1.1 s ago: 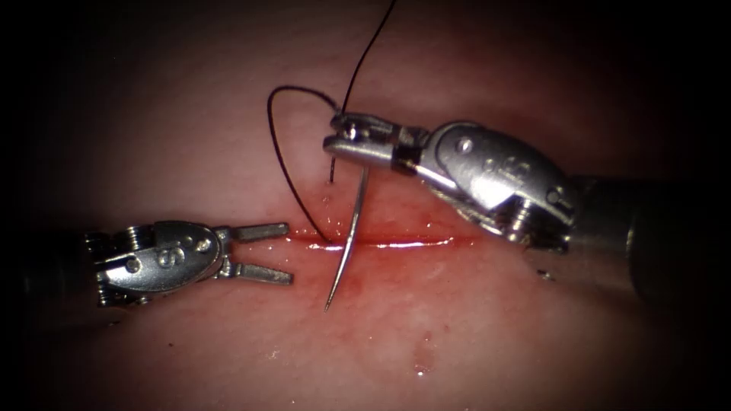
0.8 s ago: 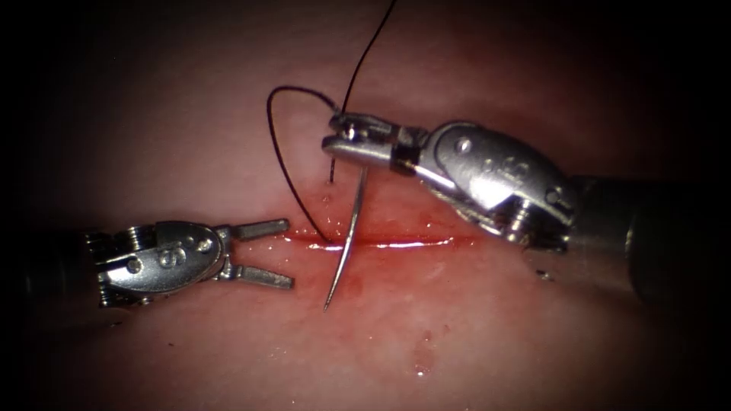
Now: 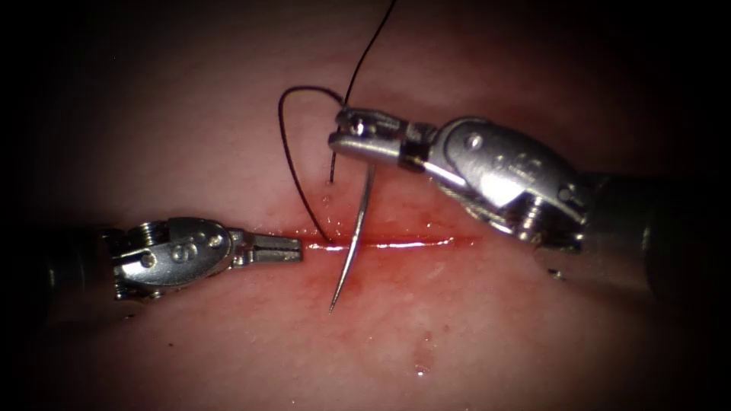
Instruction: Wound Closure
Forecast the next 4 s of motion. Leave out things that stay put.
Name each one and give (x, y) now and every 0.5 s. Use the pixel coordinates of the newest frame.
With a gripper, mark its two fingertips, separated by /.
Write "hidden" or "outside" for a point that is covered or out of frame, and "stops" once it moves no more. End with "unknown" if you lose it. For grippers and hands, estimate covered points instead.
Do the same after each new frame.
curved suture needle: (363, 208) (363, 208) (362, 209) (363, 208) (361, 209) (366, 210) (366, 210) (347, 188) (331, 180)
black suture thread: (321, 115) (323, 116) (327, 119) (330, 120) (327, 120) (309, 120) (292, 131) (283, 137) (272, 150)
left gripper: (302, 244)/(302, 256) (316, 242)/(316, 251) (327, 238)/(326, 244) (328, 241)/(326, 248) (328, 244)/(326, 251) (311, 244)/(308, 252) (303, 246)/(301, 255) stops
right gripper: (338, 118)/(330, 140) (337, 118)/(329, 140) (336, 117)/(327, 140) (338, 117)/(330, 140) (335, 119)/(327, 143) (338, 121)/(331, 145) (332, 126)/(324, 150) (312, 108)/(306, 133) (292, 105)/(287, 130)

